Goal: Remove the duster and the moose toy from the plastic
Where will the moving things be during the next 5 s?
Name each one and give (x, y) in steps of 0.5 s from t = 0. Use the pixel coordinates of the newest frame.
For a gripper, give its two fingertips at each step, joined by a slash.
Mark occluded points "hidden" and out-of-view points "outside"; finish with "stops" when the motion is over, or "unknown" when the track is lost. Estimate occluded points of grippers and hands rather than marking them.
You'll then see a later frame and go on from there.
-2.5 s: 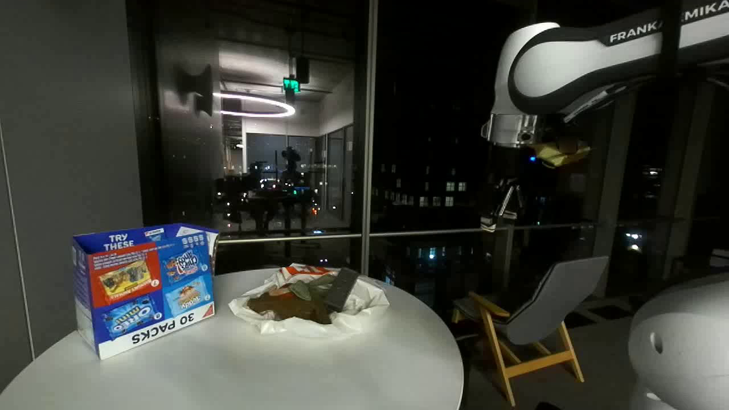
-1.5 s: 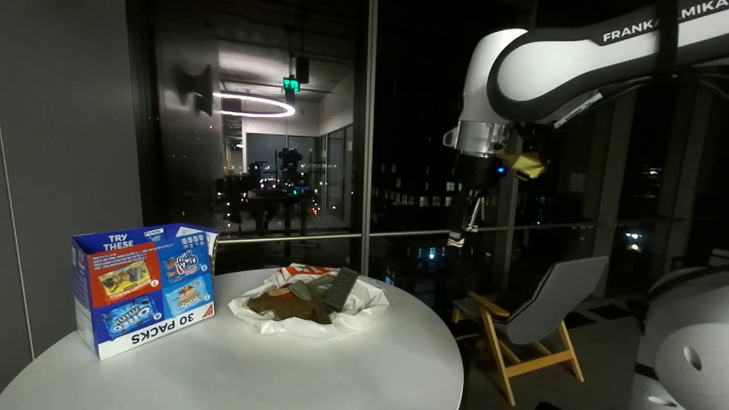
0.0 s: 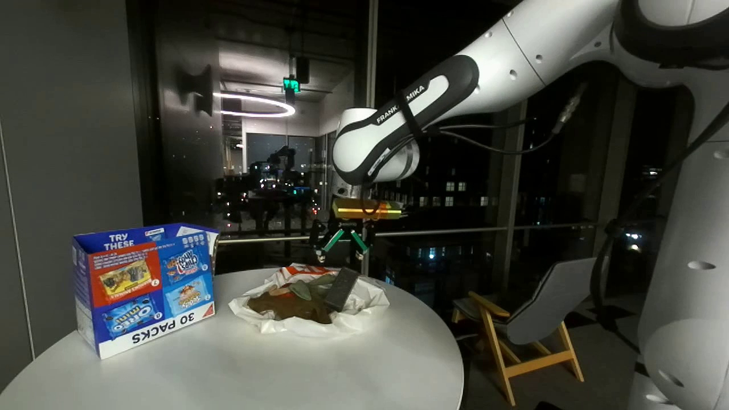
black duster: (341, 289) (341, 289) (341, 289) (341, 290) (340, 291) (333, 277) (315, 260) (285, 314) (286, 354) (302, 388) (304, 409)
gripper: (357, 261)/(323, 263) (359, 272)/(326, 273) (358, 279)/(327, 282) (360, 284)/(330, 287) (352, 291)/(331, 293) (344, 277)/(324, 276) (326, 239)/(305, 239) (285, 281)/(258, 288) (284, 358)/(269, 379) (300, 372)/(303, 398) (290, 330)/(300, 360)

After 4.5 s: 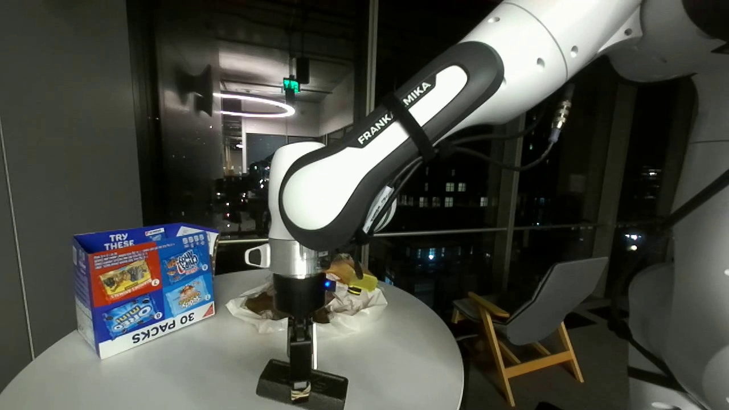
black duster: (302, 386) (304, 409) stops
brown plush moose toy: (290, 304) (290, 304) (290, 304) (290, 304) (290, 304) (291, 303) (292, 302) (293, 301) (291, 297) (284, 282) (266, 264)
gripper: (300, 373)/(301, 398) (291, 337)/(301, 366) (297, 286)/(302, 313) (291, 289)/(287, 316) (294, 271)/(282, 295) (295, 282)/(280, 304) (302, 288)/(287, 309) (296, 293)/(289, 303) (291, 293)/(289, 296) (287, 269)/(284, 271) (270, 248)/(267, 250)

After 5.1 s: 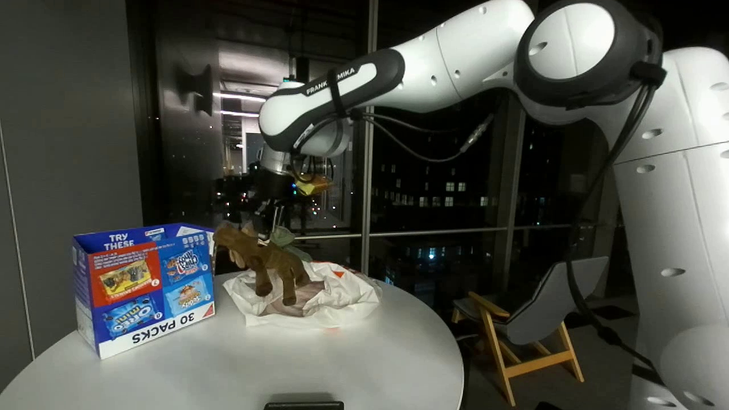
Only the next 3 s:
brown plush moose toy: (262, 261) (237, 276) (218, 348) (220, 363) (223, 378) (226, 389) (226, 389)
gripper: (267, 245)/(264, 247) (240, 262)/(239, 264) (221, 334)/(223, 337) (221, 364)/(231, 374) (222, 318)/(236, 333) (261, 285)/(259, 298) (305, 278)/(290, 293)

